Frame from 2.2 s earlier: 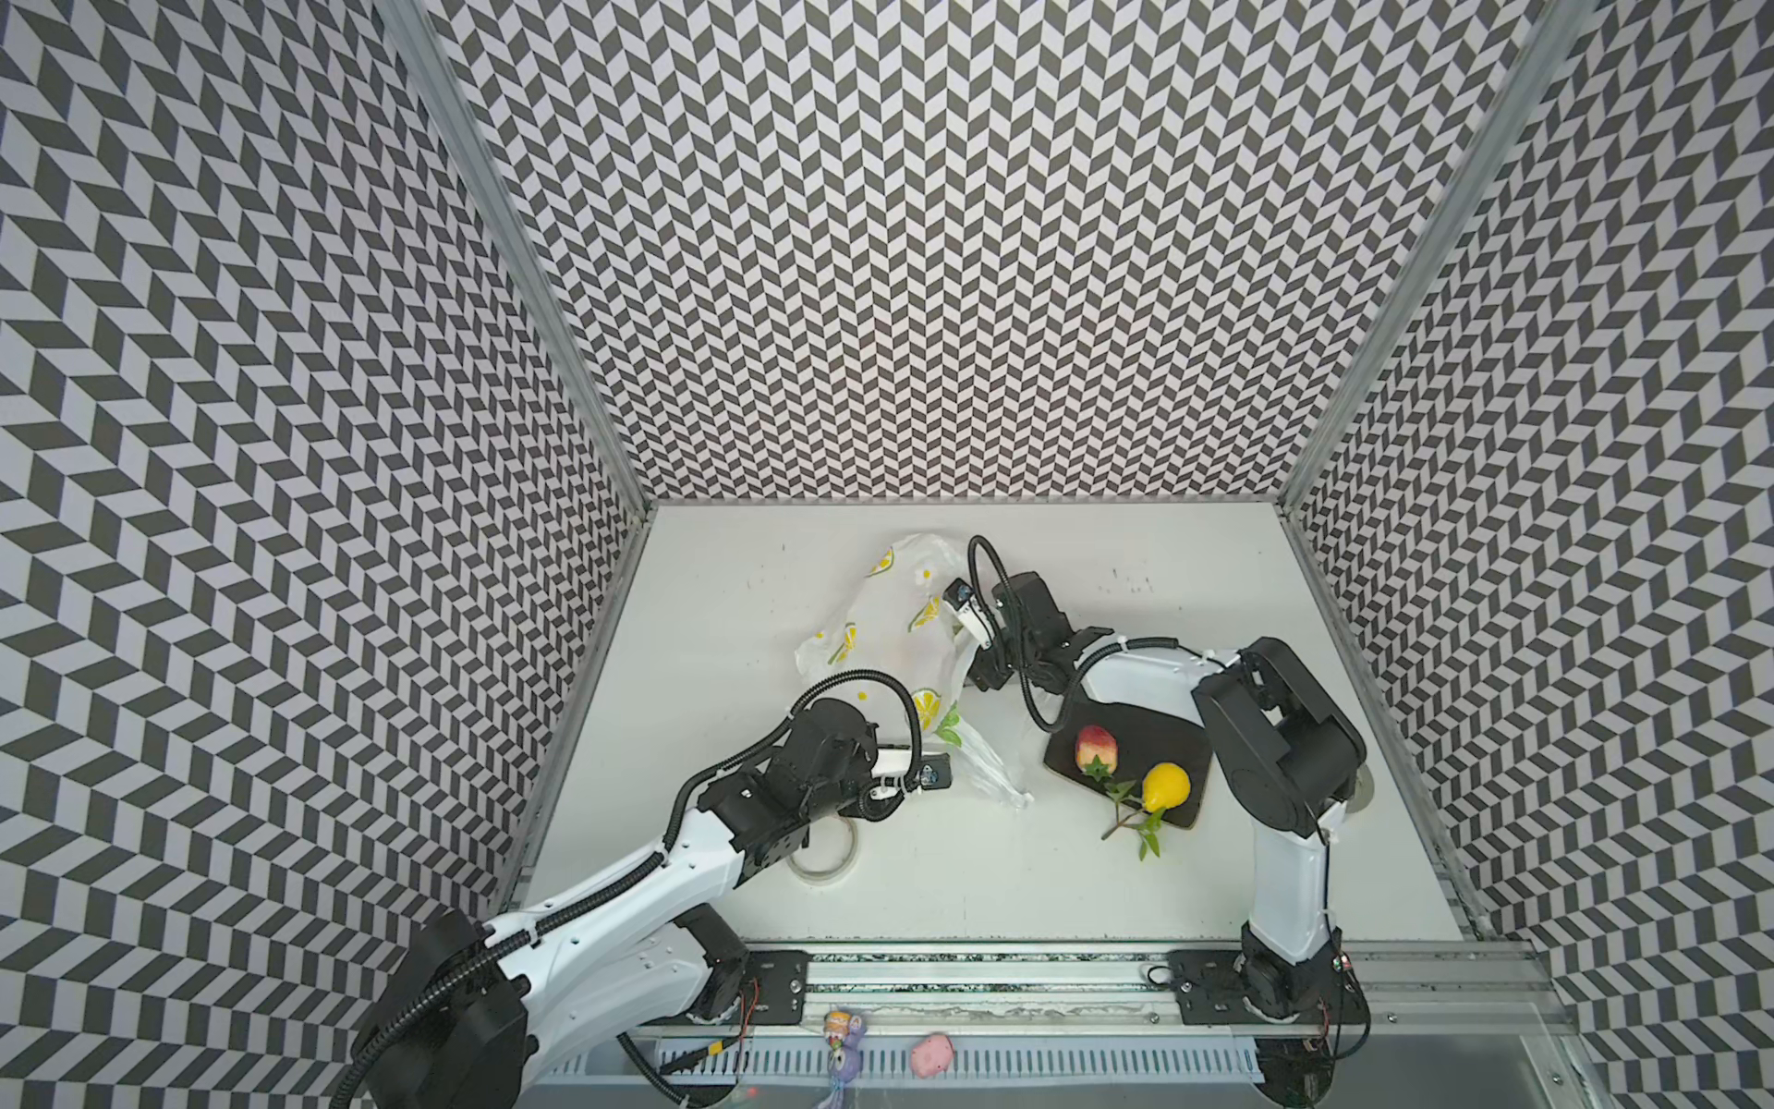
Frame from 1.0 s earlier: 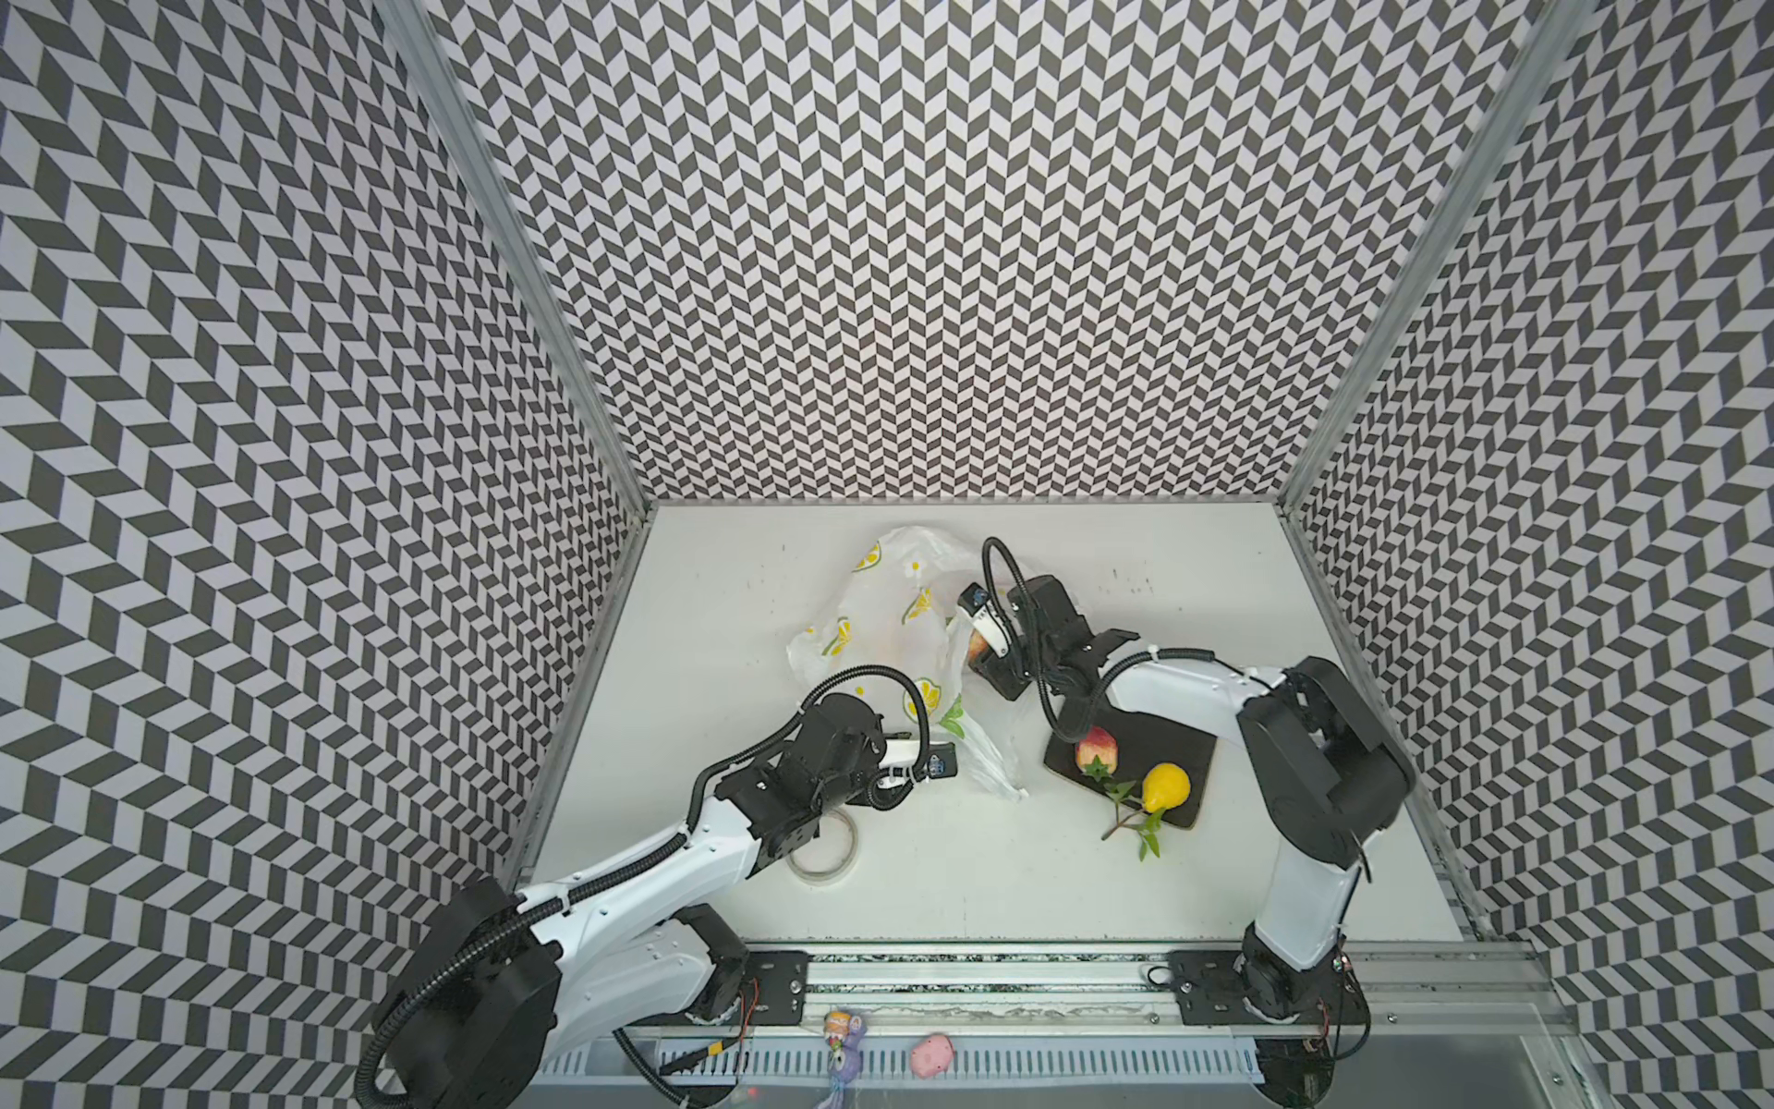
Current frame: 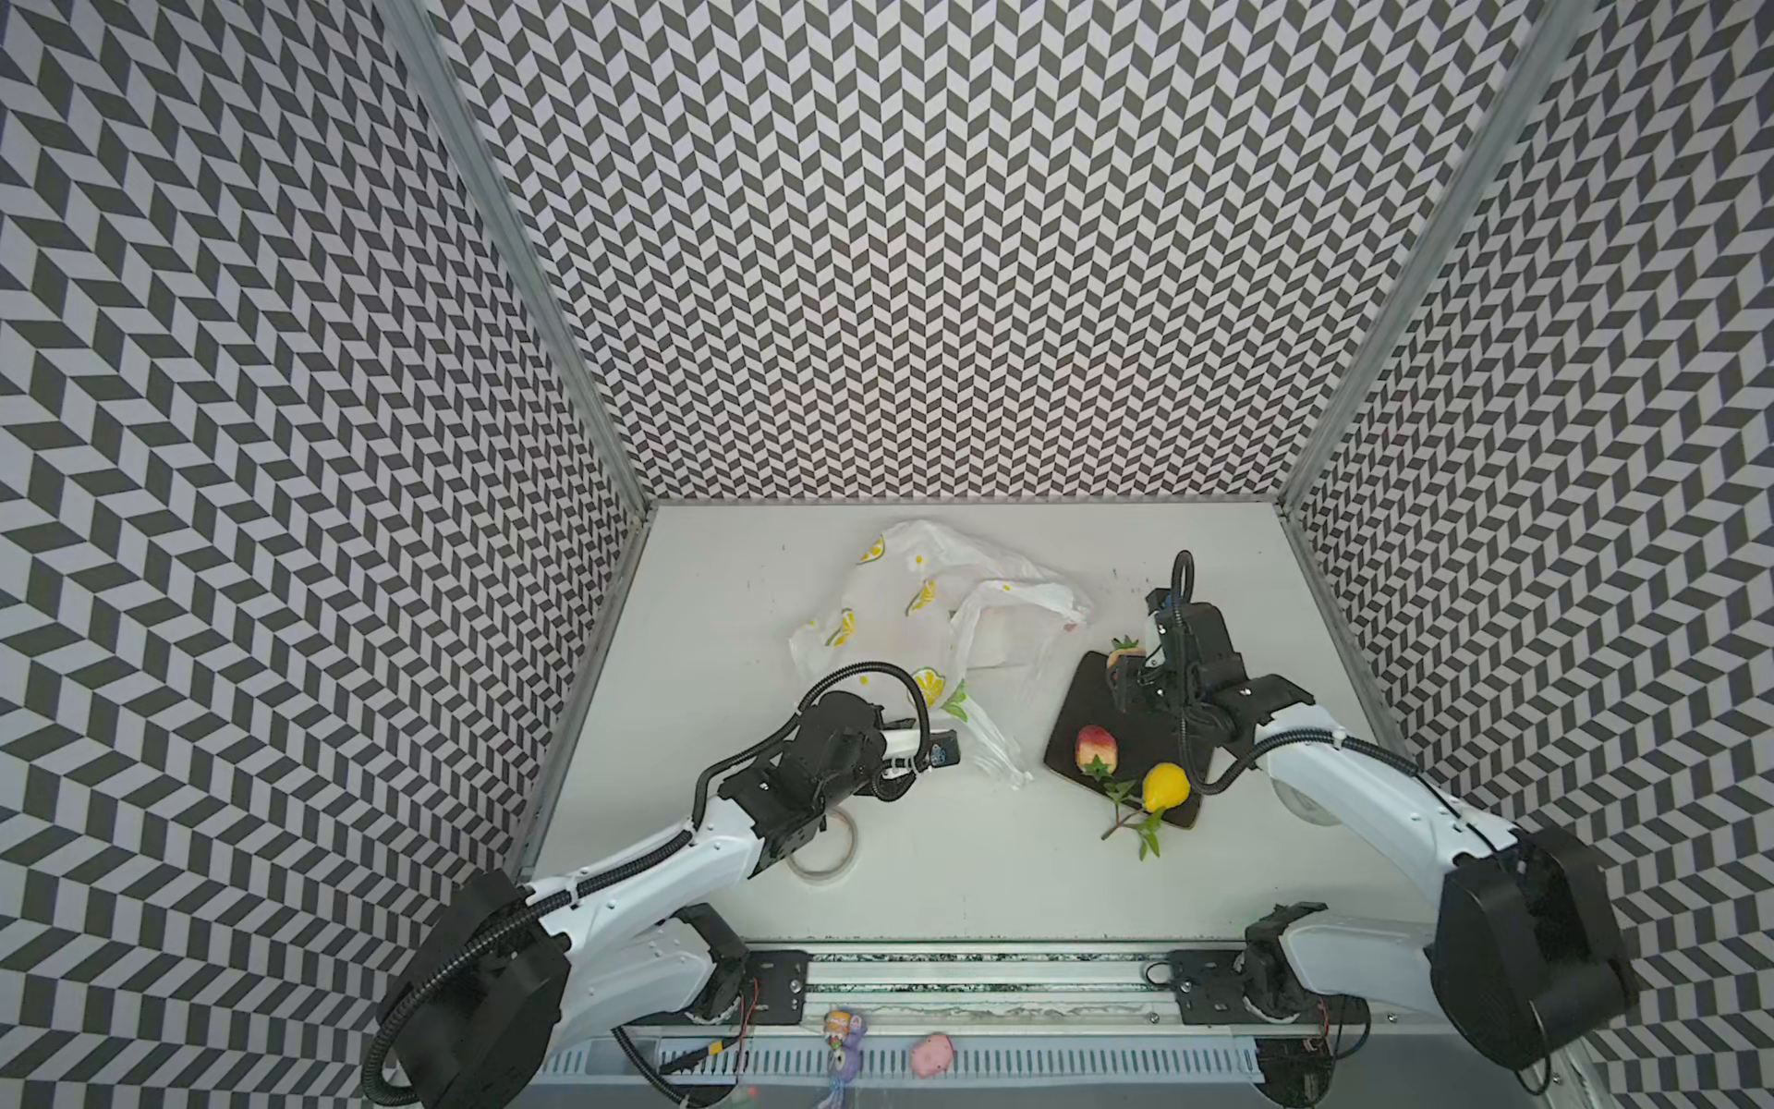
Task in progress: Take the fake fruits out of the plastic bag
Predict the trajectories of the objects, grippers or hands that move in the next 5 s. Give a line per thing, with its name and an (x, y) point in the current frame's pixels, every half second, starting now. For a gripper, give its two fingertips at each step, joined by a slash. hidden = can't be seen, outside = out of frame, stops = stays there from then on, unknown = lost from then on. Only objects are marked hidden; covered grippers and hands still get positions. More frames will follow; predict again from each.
white plastic bag with lemon print: (940, 632) (940, 632) (940, 632) (940, 634) (948, 640) (948, 640) (942, 640) (934, 640) (925, 640) (918, 652) (915, 659)
robot's left gripper: (913, 722)/(913, 723) (913, 723)/(913, 723) (914, 723)/(914, 723) (906, 697)/(917, 735) (886, 654)/(931, 715) (982, 623)/(1043, 643) (968, 633)/(1023, 654) (961, 631)/(970, 635) (945, 619)/(946, 620) (932, 629)/(933, 630) (932, 639)/(933, 639)
robot's right gripper: (1107, 676)/(1138, 677) (1092, 674)/(1121, 677) (1084, 665)/(1131, 672) (1096, 636)/(1146, 644) (1097, 642)/(1147, 649) (1105, 642)/(1154, 651) (1117, 651)/(1167, 662) (1110, 650)/(1157, 658) (983, 698)/(1011, 681) (923, 669)/(958, 654) (900, 667)/(936, 644)

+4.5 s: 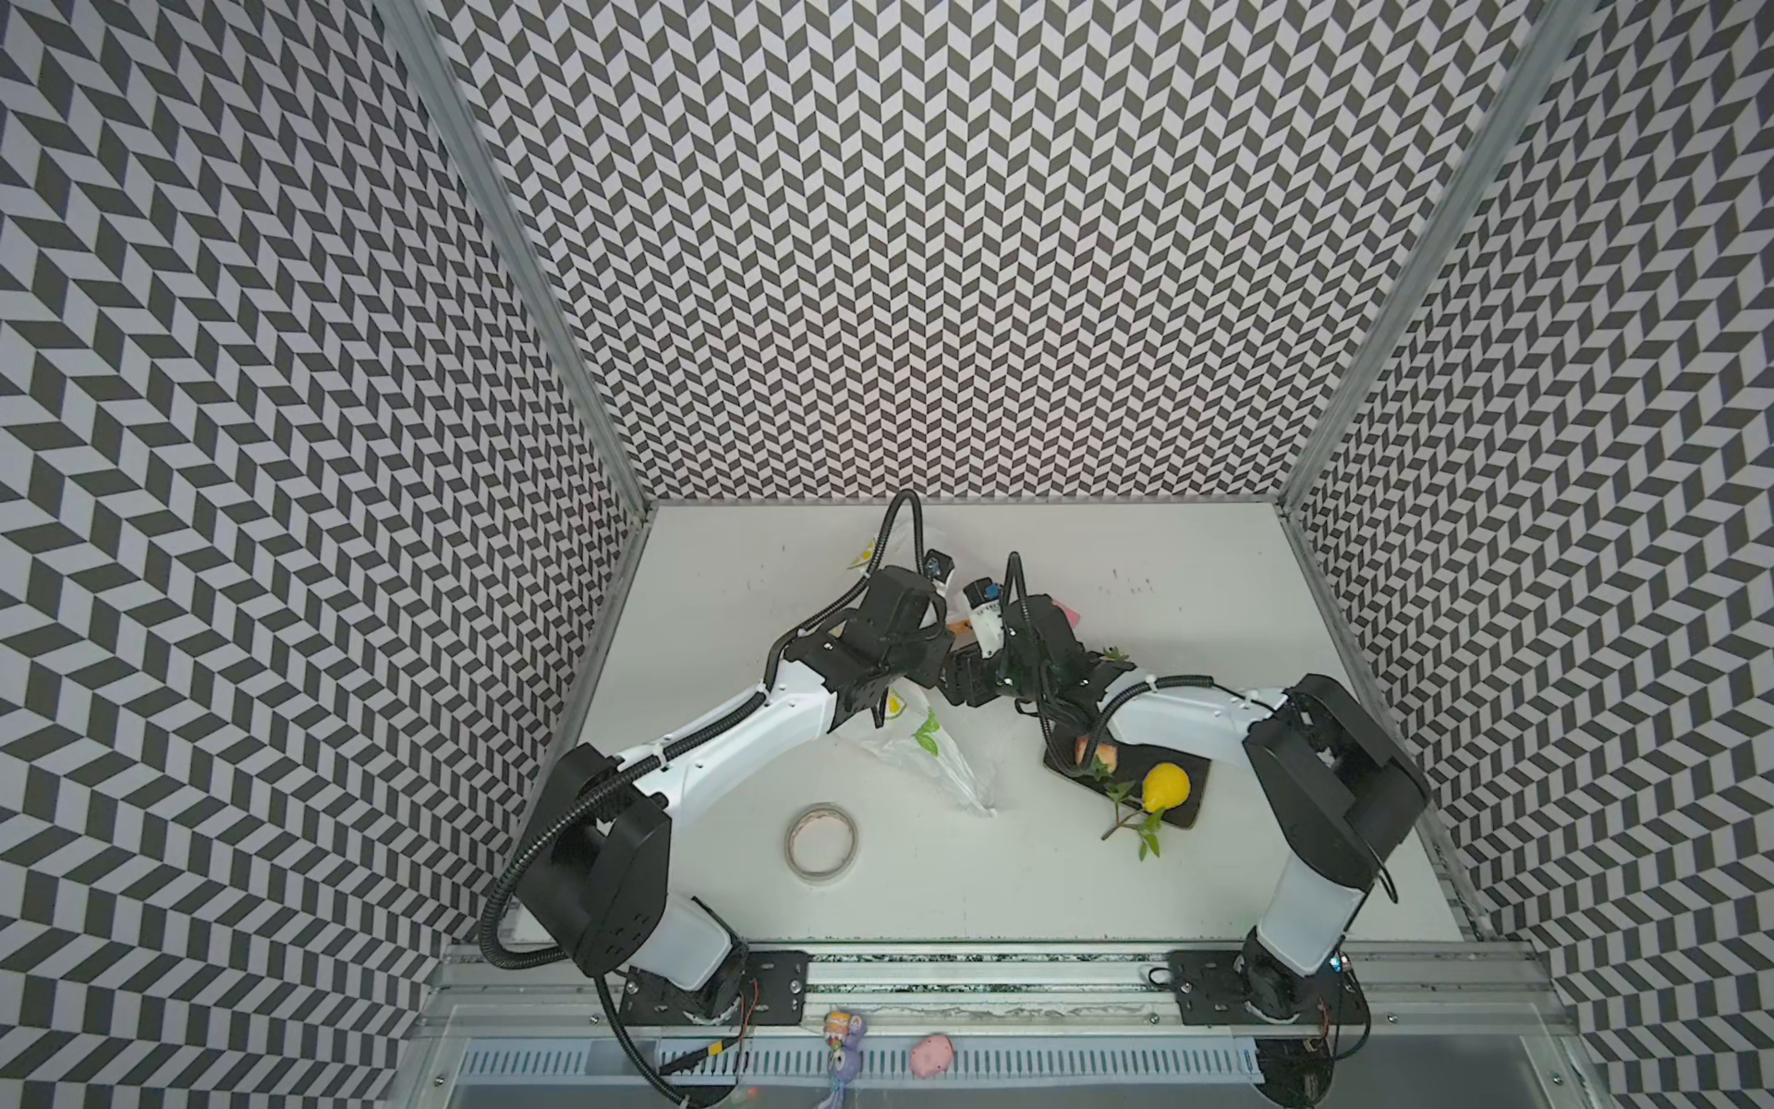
deep red fake strawberry: hidden hidden hidden hidden hidden (959, 662) (1012, 674) hidden hidden hidden (1084, 699)
robot's right gripper: (923, 669)/(958, 654) (900, 667)/(936, 644) (883, 666)/(921, 639) (891, 667)/(916, 648) (901, 665)/(925, 643) (924, 685)/(947, 659) (988, 684)/(1017, 660) (1043, 667)/(1076, 658) (1050, 674)/(1084, 665) (1052, 684)/(1090, 677) (1048, 672)/(1097, 664)

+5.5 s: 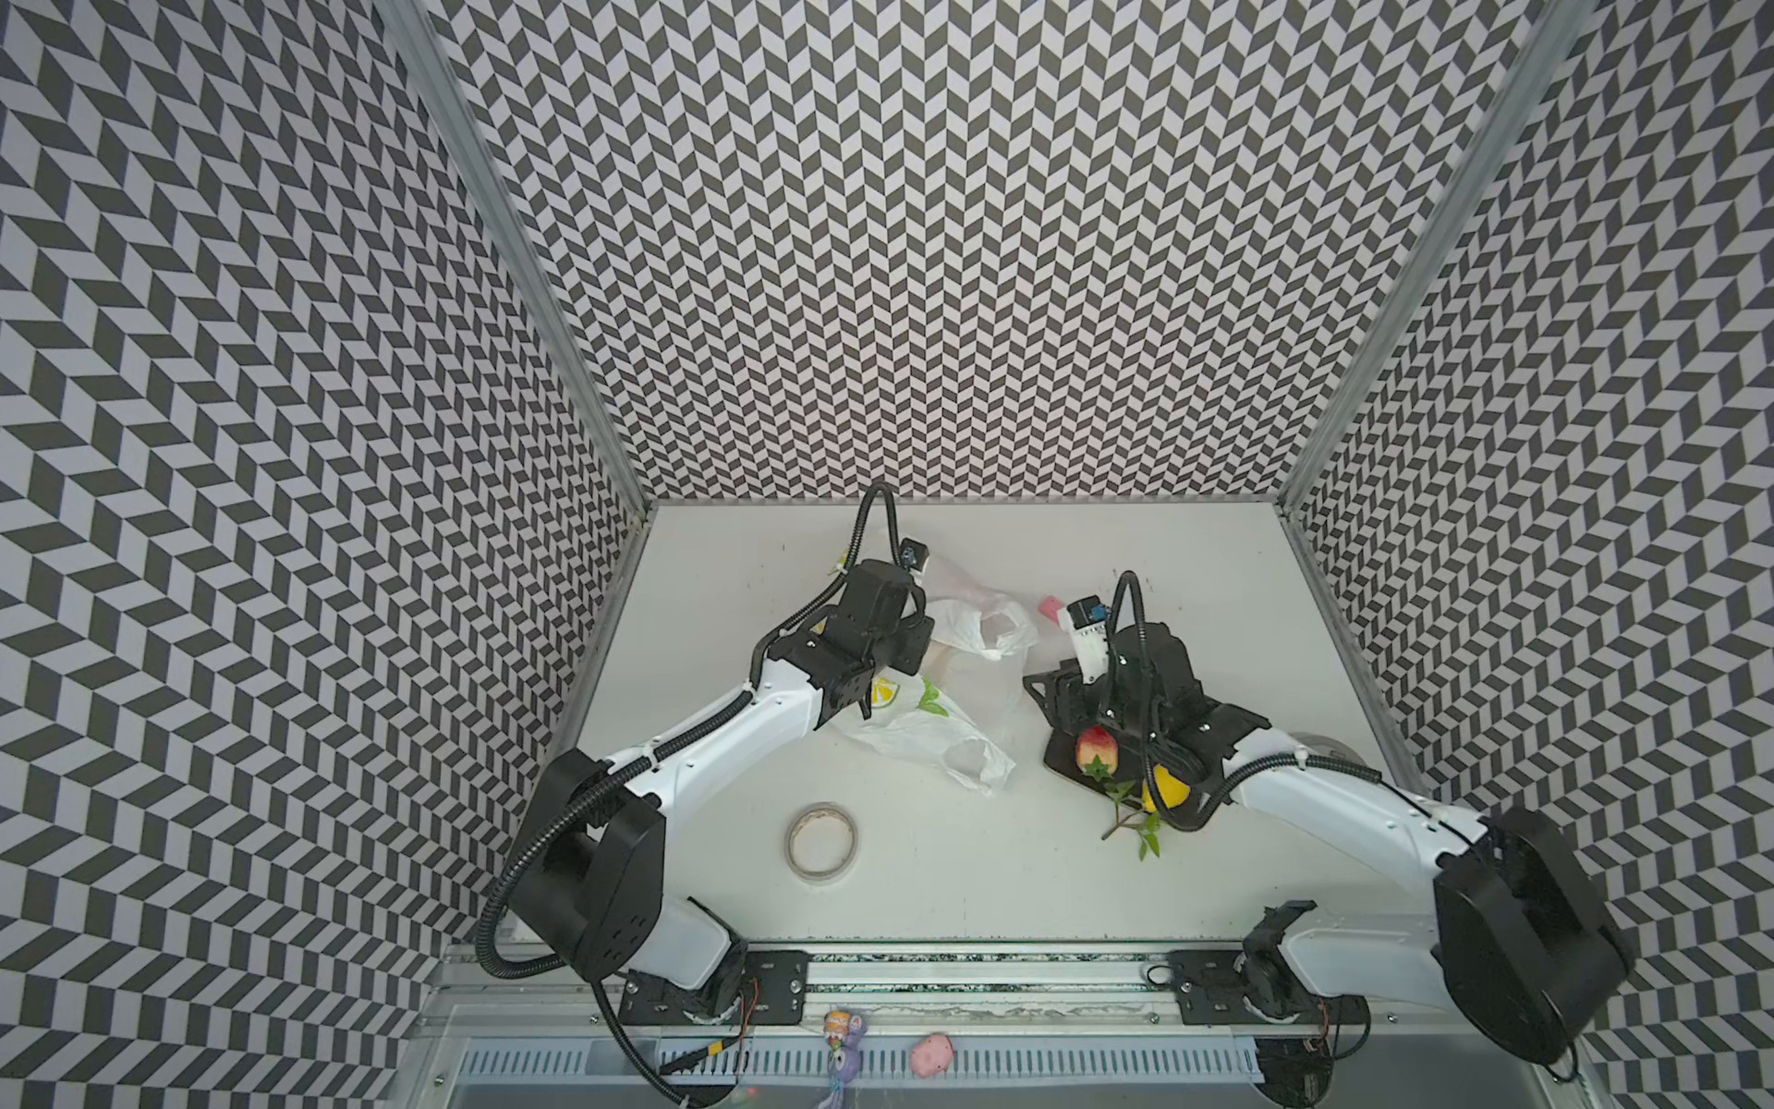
white plastic bag with lemon print: (937, 663) (927, 669) (916, 677) (904, 687) (891, 694) (877, 696) (870, 694) (874, 692) (893, 684) (909, 677) (890, 682)
robot's left gripper: (909, 615)/(909, 615) (934, 620)/(935, 620) (942, 644)/(942, 644) (928, 695)/(928, 695) (912, 655)/(945, 683) (753, 589)/(820, 567) (719, 704)/(756, 642) (761, 691)/(775, 659) (809, 629)/(810, 629) (848, 600)/(849, 600) (803, 633)/(803, 633)
robot's right gripper: (1023, 683)/(1056, 669) (957, 702)/(979, 688) (930, 664)/(960, 653) (922, 695)/(956, 680) (895, 678)/(930, 664) (882, 681)/(919, 669) (889, 689)/(926, 677) (894, 684)/(931, 671) (912, 681)/(949, 670) (936, 676)/(976, 666) (933, 675)/(977, 665)

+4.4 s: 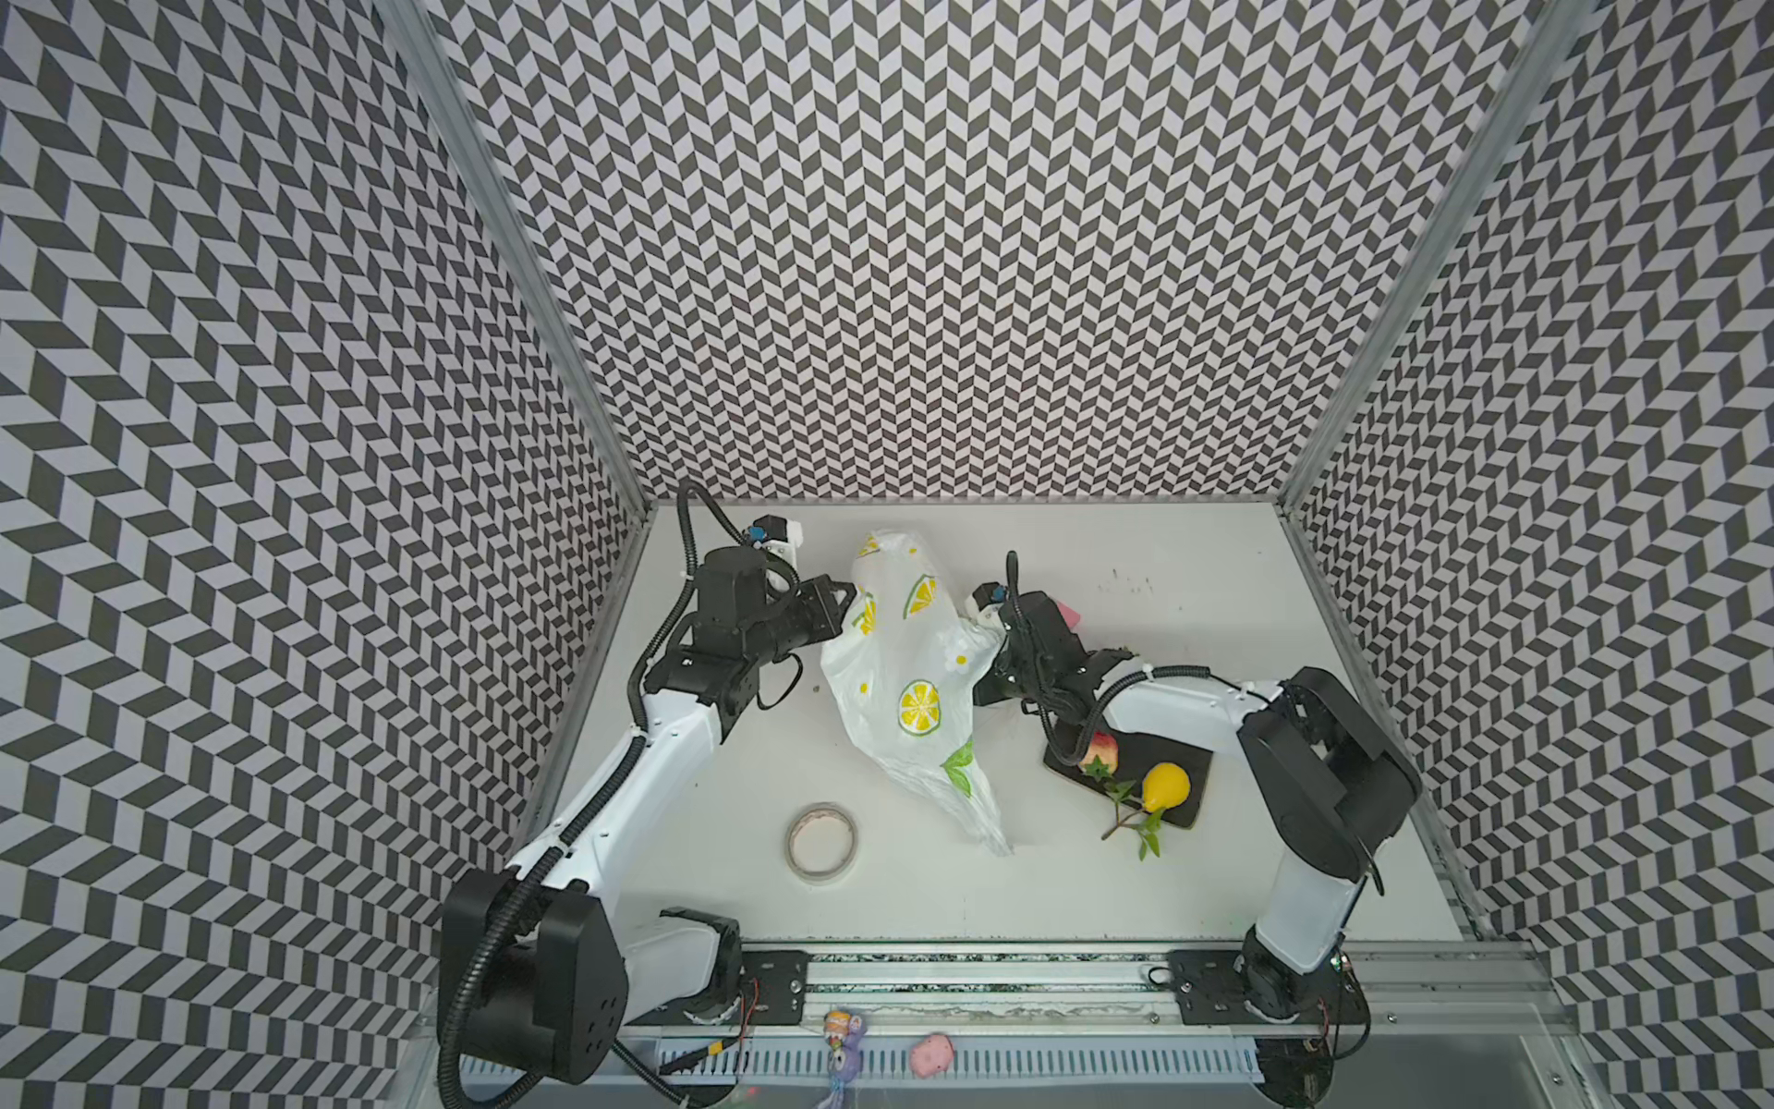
white plastic bag with lemon print: (912, 676) (893, 682) (881, 685) stops
robot's left gripper: (852, 589)/(852, 589) (804, 630)/(804, 630) (802, 640)/(803, 640) (802, 640)/(803, 640) (803, 637)/(804, 636) (805, 622)/(805, 622) stops
robot's right gripper: (935, 676)/(975, 666) (936, 676)/(979, 666) (906, 677)/(954, 665) (897, 689)/(948, 676) (908, 697)/(947, 686) (911, 714)/(954, 695) (924, 703)/(958, 665) (923, 706)/(941, 659) (920, 719)/(937, 671) (919, 718)/(930, 684) (932, 722)/(945, 688)

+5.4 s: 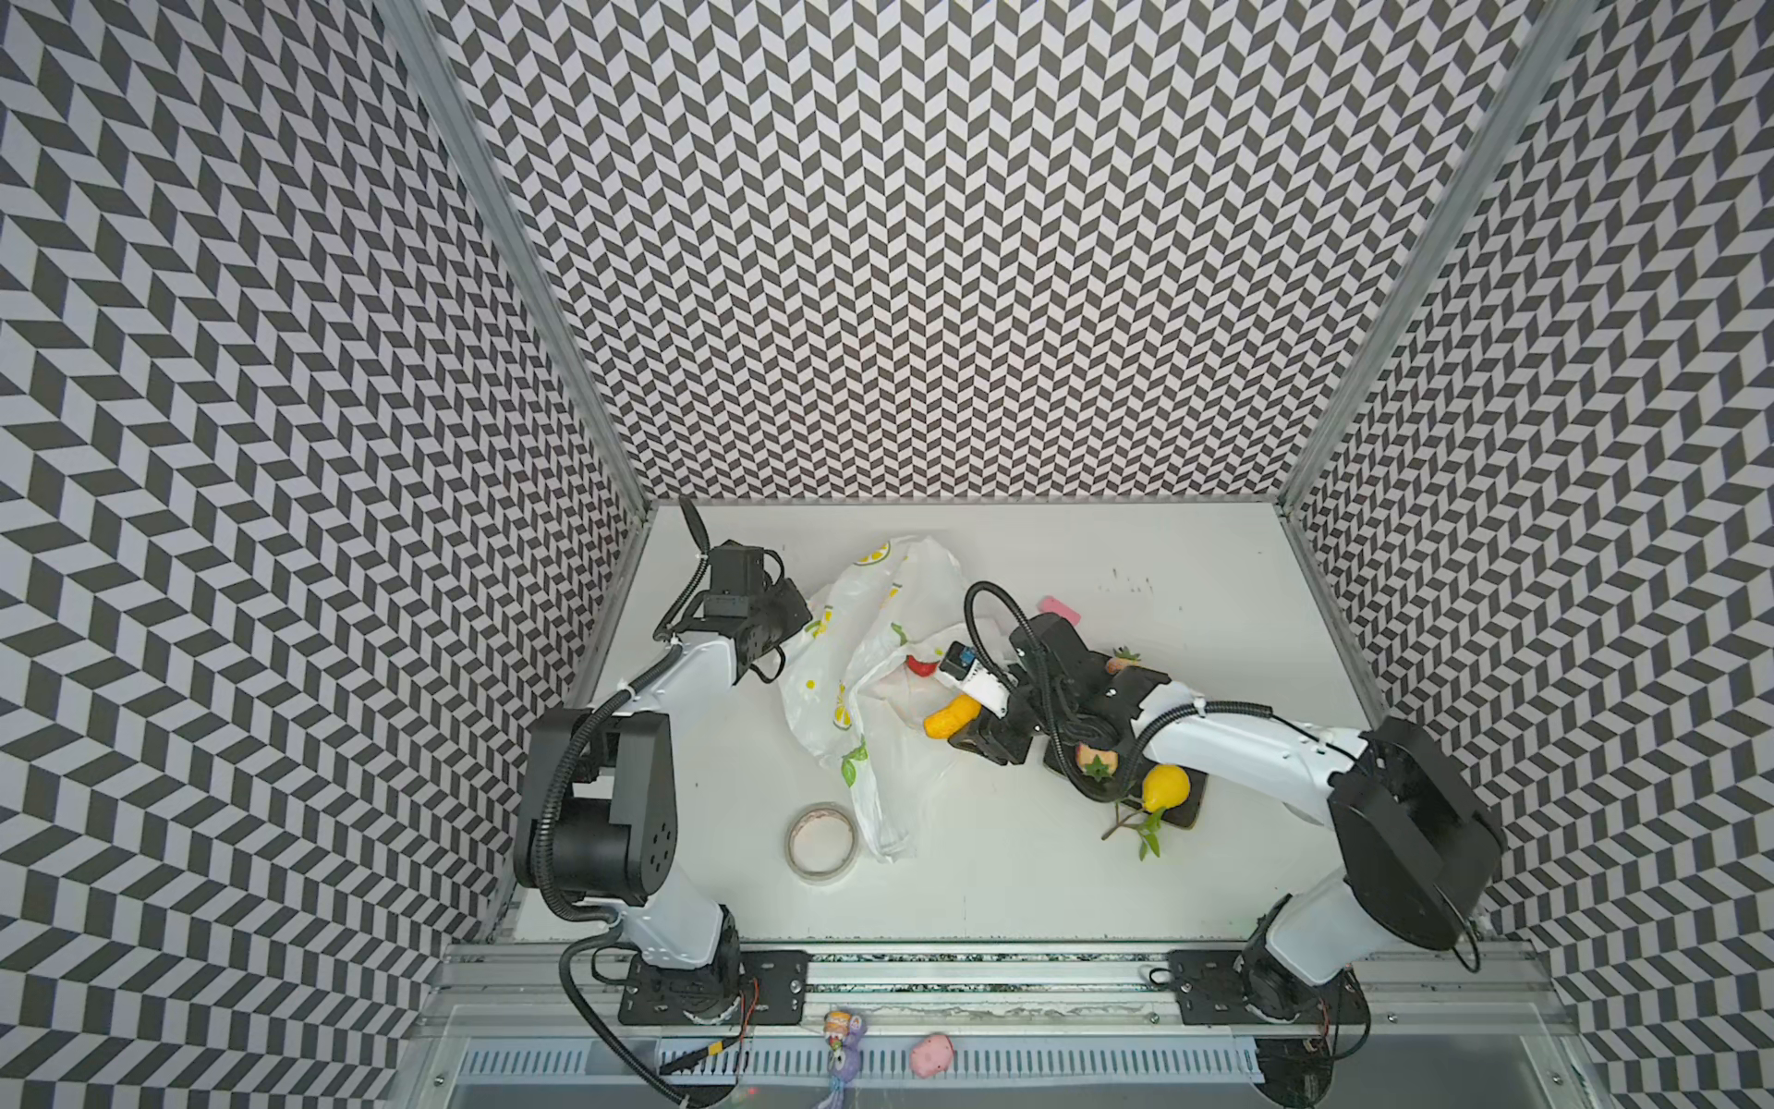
oblong orange-yellow fake fruit: (951, 718) (997, 703) (1097, 667) (1164, 688) (1163, 690) (1156, 694) (1154, 696) (1156, 696) hidden (1156, 696) (1156, 696)
robot's right gripper: (950, 741)/(964, 707) (976, 742)/(996, 712) (1090, 686)/(1123, 687) (1152, 698)/(1184, 717) (1150, 689)/(1176, 713) (1146, 677)/(1180, 711) (1171, 661)/(1211, 703) (1095, 622)/(1134, 634) (945, 684)/(976, 670) (899, 689)/(925, 674) (880, 660)/(909, 648)

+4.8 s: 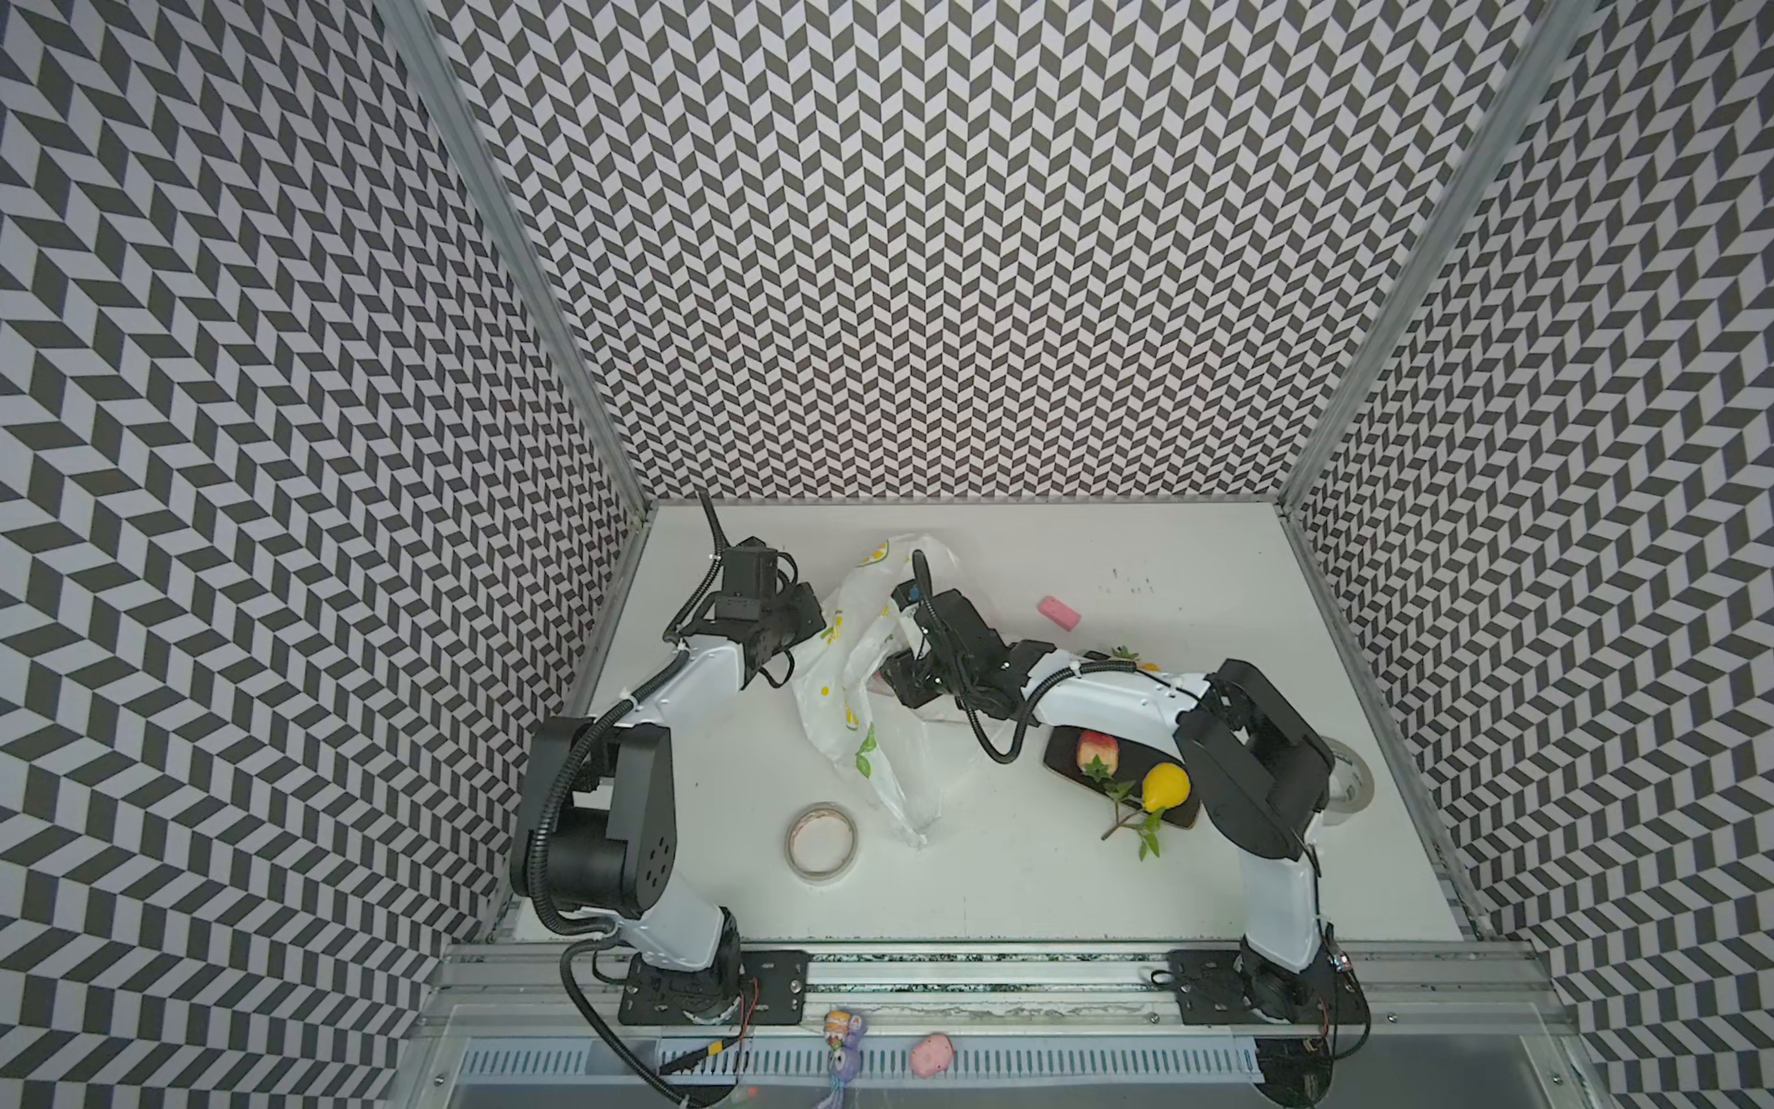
small red fake fruit with stem: hidden hidden hidden hidden hidden (952, 670) (1000, 684) (1050, 708) (1066, 720) stops
robot's right gripper: (882, 669)/(910, 656) (878, 659)/(907, 648) (875, 663)/(905, 652) (883, 657)/(904, 649) (916, 652)/(938, 644) (938, 673)/(959, 664) (1000, 690)/(1021, 680) (1061, 724)/(1085, 720) (1058, 727)/(1082, 722) (1055, 730)/(1089, 722) (1054, 711)/(1089, 703)

